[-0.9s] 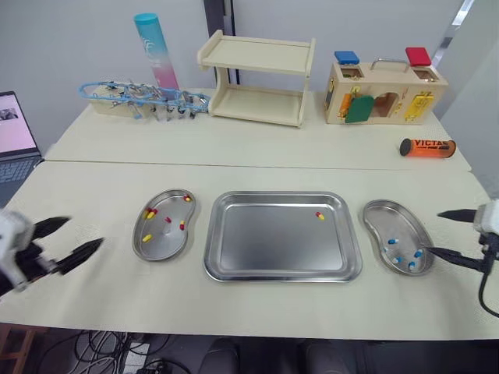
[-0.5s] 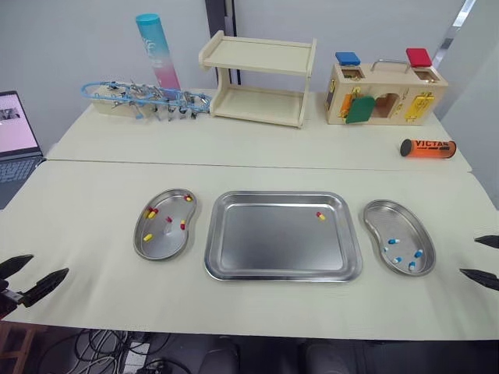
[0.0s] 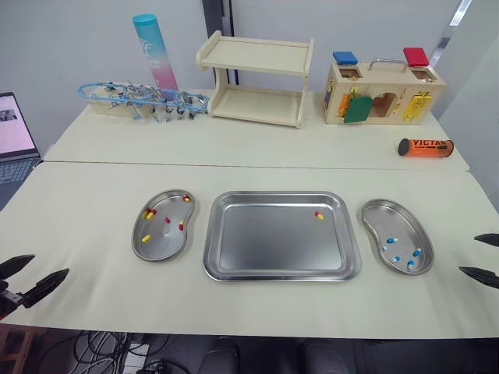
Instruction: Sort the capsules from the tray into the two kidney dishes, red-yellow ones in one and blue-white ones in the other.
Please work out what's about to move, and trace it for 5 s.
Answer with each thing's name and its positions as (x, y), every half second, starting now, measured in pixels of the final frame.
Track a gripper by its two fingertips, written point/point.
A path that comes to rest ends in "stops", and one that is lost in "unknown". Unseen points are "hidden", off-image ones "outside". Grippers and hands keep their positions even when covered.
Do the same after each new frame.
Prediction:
left gripper: (36, 255)/(69, 269) (100, 213)/(125, 237) (196, 185)/(211, 216) (279, 190)/(287, 213) (309, 198)/(321, 215) (319, 204)/(329, 220) (324, 210)/(331, 221) (325, 215)/(329, 220) (308, 192)/(310, 195) (201, 183)/(203, 186) (168, 199)/(177, 203)
right gripper: (473, 238)/(458, 267) (445, 221)/(431, 254) (393, 222)/(379, 259) (381, 238)/(366, 274) (377, 245)/(362, 280) (374, 246)/(358, 281) (374, 243)/(356, 277) (376, 237)/(356, 270) (371, 228)/(352, 263) (330, 213)/(323, 254) (308, 211)/(307, 254)

